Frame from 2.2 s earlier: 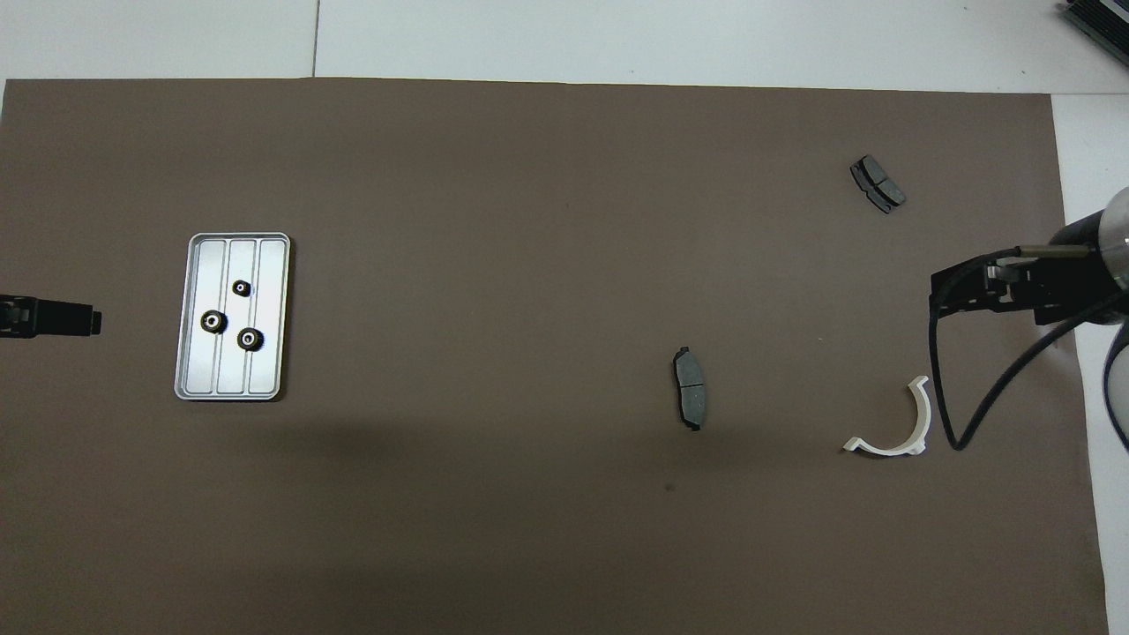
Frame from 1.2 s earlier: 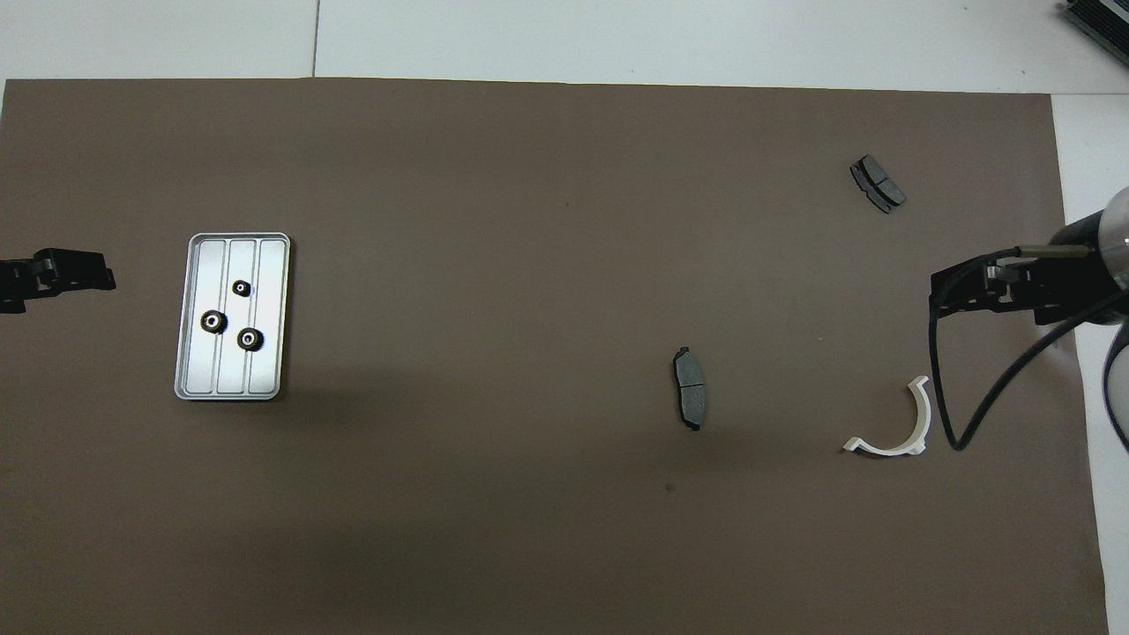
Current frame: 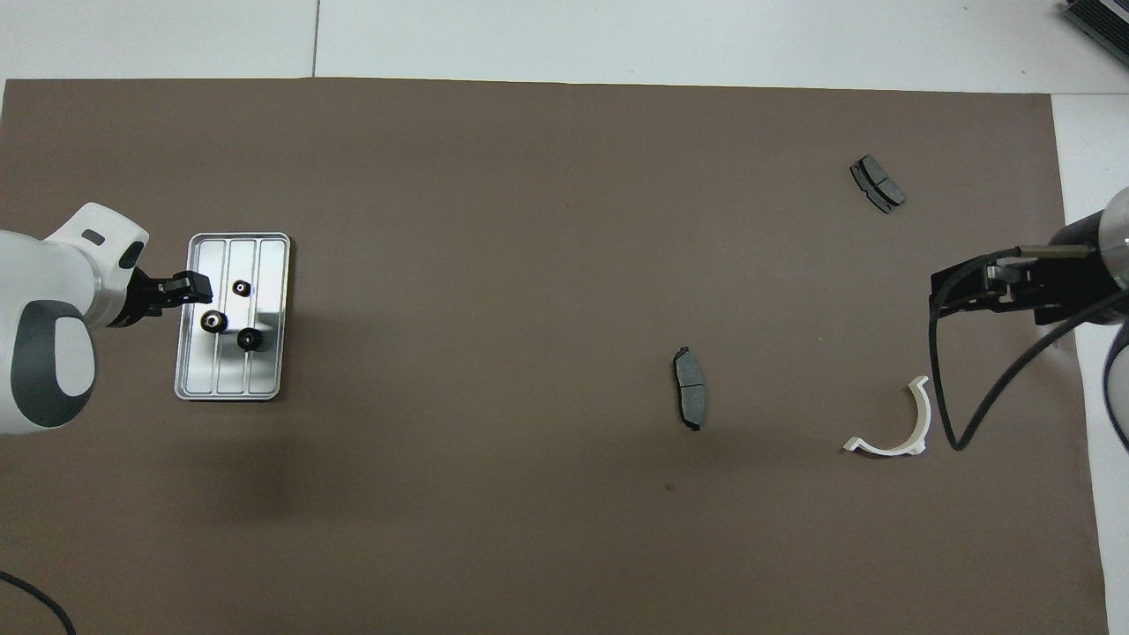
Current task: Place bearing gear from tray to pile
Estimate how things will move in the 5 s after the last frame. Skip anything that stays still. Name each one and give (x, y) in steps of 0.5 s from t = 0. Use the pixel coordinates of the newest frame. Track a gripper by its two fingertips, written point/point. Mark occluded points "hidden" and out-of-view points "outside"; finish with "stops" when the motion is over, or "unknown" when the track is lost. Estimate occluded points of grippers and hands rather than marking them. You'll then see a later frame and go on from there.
black bearing gear: (213, 321) (213, 321) (213, 321) (213, 321) (213, 316) (301, 315) (431, 320) (517, 338) (520, 344) stops
robot's left gripper: (203, 292)/(154, 305) (222, 309)/(178, 317) (226, 317)/(188, 322) (223, 319)/(198, 322) (222, 318)/(198, 321) (261, 275)/(237, 277) (435, 309)/(411, 312) (503, 338)/(479, 340) (535, 338)/(486, 341) (430, 262)/(376, 276) (286, 251)/(233, 261)
robot's right gripper: (1036, 311)/(937, 306) (1038, 311)/(938, 305) (1039, 311)/(940, 305) (1039, 311)/(940, 305) (1039, 311)/(939, 305) (1039, 311)/(940, 305) (1040, 312)/(940, 305) (1048, 314)/(950, 306) (1049, 317)/(951, 308) (972, 296)/(880, 295) (811, 288)/(728, 285)

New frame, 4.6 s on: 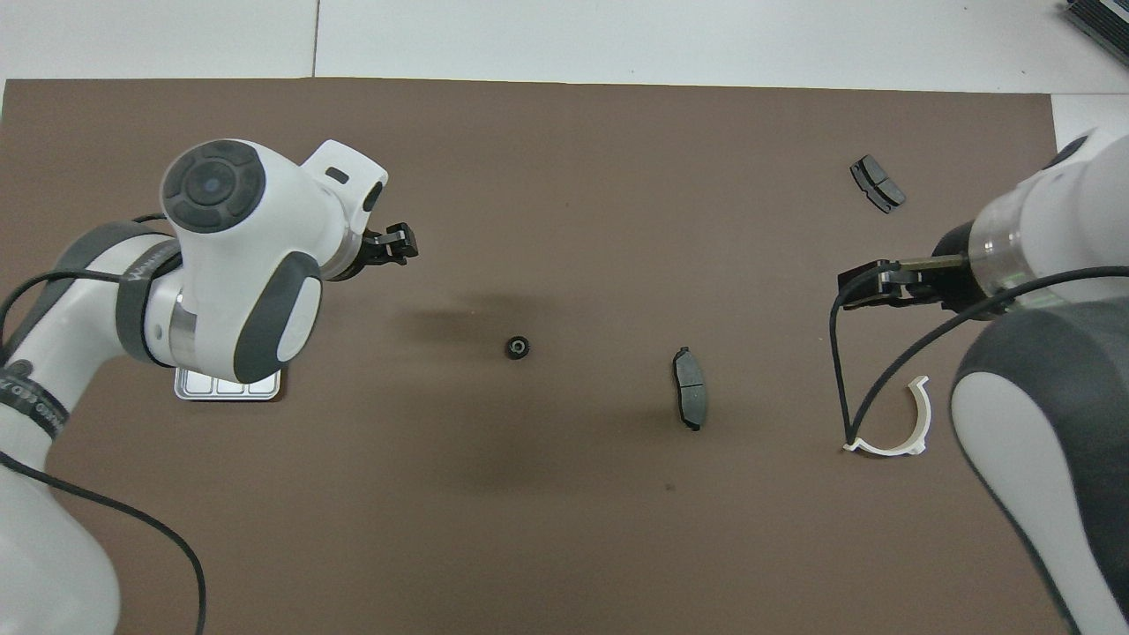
small black bearing gear: hidden (242, 288) (242, 288) (242, 288) (242, 288) (242, 288) (240, 285) (235, 274) (289, 272) (377, 277) hidden
robot's left gripper: (392, 253)/(338, 267) (271, 256)/(219, 266) (266, 277)/(220, 283) (257, 277)/(217, 282) (258, 277)/(228, 281) (253, 277)/(237, 279) (253, 277)/(237, 279) (243, 264)/(226, 266) (237, 252)/(220, 255) (370, 265)/(353, 269) (485, 320)/(468, 323)
robot's right gripper: (939, 297)/(848, 298) (769, 288)/(690, 284) (657, 295)/(587, 286) (573, 310)/(510, 298) (550, 317)/(489, 307) (553, 335)/(497, 327) (542, 348)/(500, 343) (533, 349)/(506, 346) (538, 337)/(516, 334) (656, 304)/(632, 301) (767, 315)/(743, 314)

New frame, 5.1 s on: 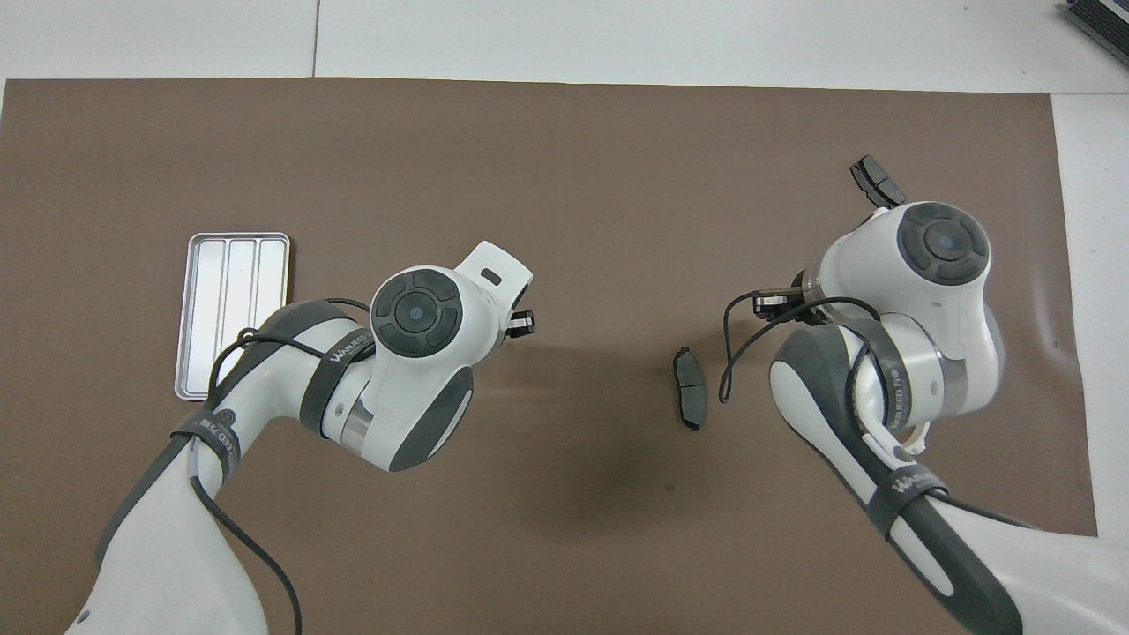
black bearing gear: (251, 339) hidden hidden (251, 339) (251, 339) (251, 339) (251, 339) (251, 339) (250, 337) (238, 310) (241, 295)
robot's left gripper: (499, 328)/(479, 331) (502, 318)/(459, 327) (355, 247)/(311, 261) (219, 266)/(173, 271) (242, 310)/(198, 314) (256, 323)/(215, 326) (270, 326)/(230, 330) (271, 326)/(242, 329) (263, 325)/(240, 328) (247, 290)/(223, 293) (313, 273)/(289, 279)
robot's right gripper: (792, 313)/(768, 313) (884, 326)/(862, 328) (902, 335)/(878, 336) (896, 323)/(833, 326) (767, 316)/(701, 313) (662, 308)/(596, 300) (580, 307)/(517, 293) (542, 314)/(481, 300) (540, 342)/(485, 332) (528, 346)/(500, 341) (535, 325)/(520, 322)

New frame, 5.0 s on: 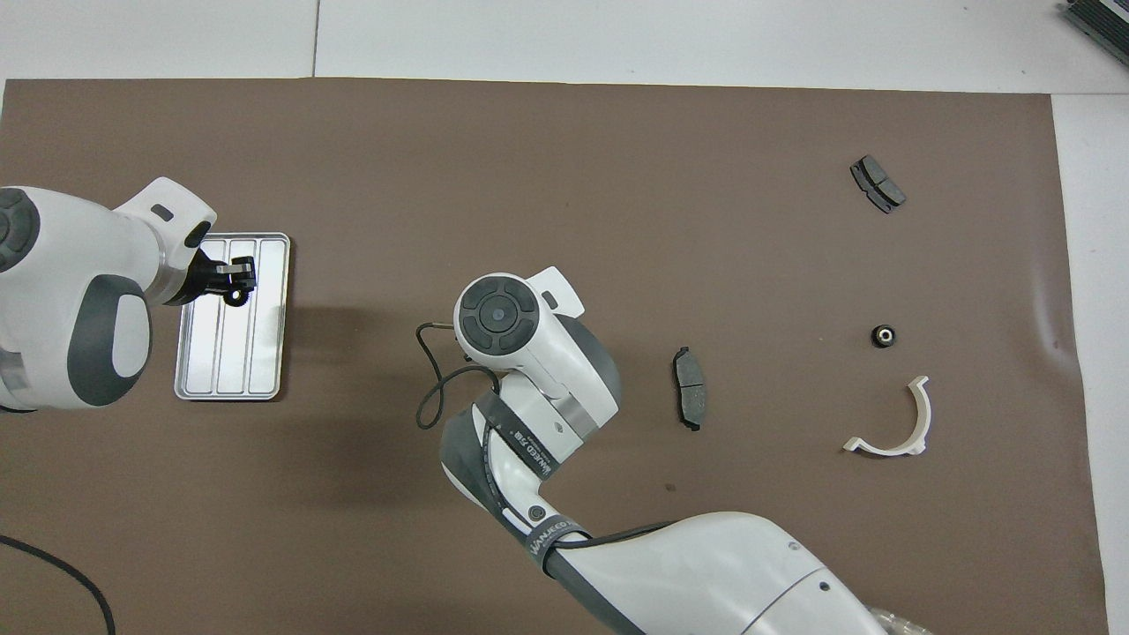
black bearing gear: (235, 295) (409, 307) (487, 357) (495, 360) (497, 362) (497, 362) (497, 362) (497, 362) (497, 362) hidden hidden
robot's left gripper: (307, 273)/(283, 279) (454, 305)/(431, 311) (497, 341)/(466, 347) (479, 305)/(432, 317) (278, 243)/(221, 255) (111, 290)/(47, 297) (111, 264)/(48, 269) (137, 283)/(47, 291) stops
robot's right gripper: (533, 326)/(518, 323) (647, 319)/(632, 317) (745, 344)/(729, 344) (810, 358)/(794, 359) (835, 362)/(797, 364) (773, 349)/(709, 350) (661, 343)/(597, 337) (562, 332)/(499, 322) (540, 341)/(480, 333) (526, 361)/(479, 357) (516, 357)/(494, 355)

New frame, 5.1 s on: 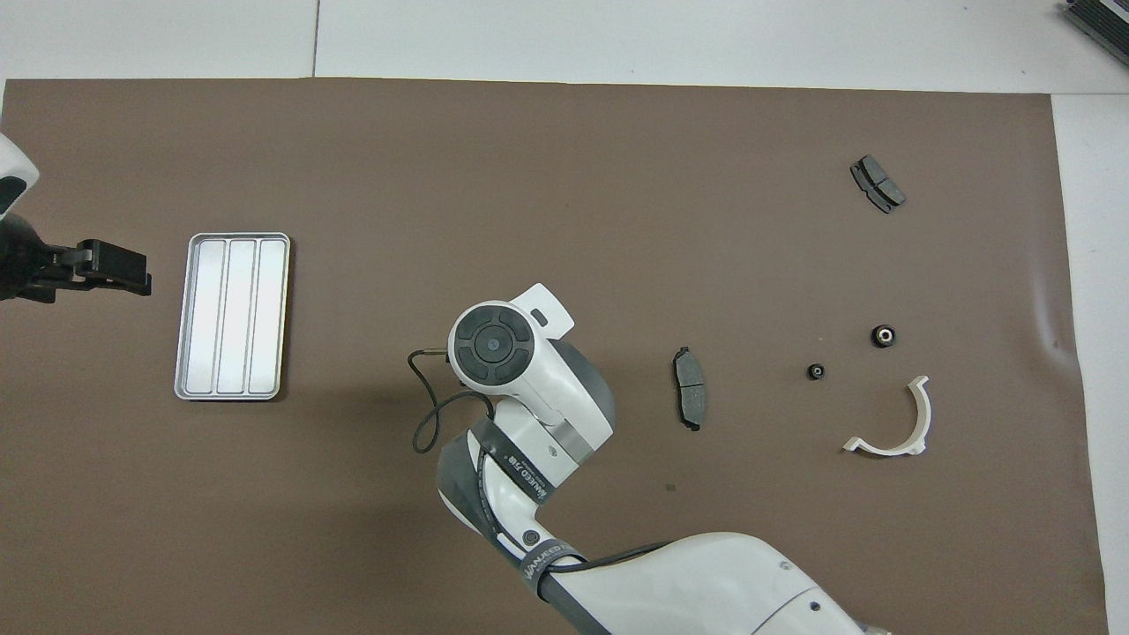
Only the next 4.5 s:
robot's right gripper: (518, 353)/(496, 351) (609, 289)/(586, 287) (740, 262)/(716, 261) (825, 256)/(803, 256) (852, 248)/(815, 248) (894, 241)/(827, 241) (966, 252)/(885, 252) (1028, 273)/(936, 272) (1029, 292)/(936, 291) (1027, 293)/(934, 292)

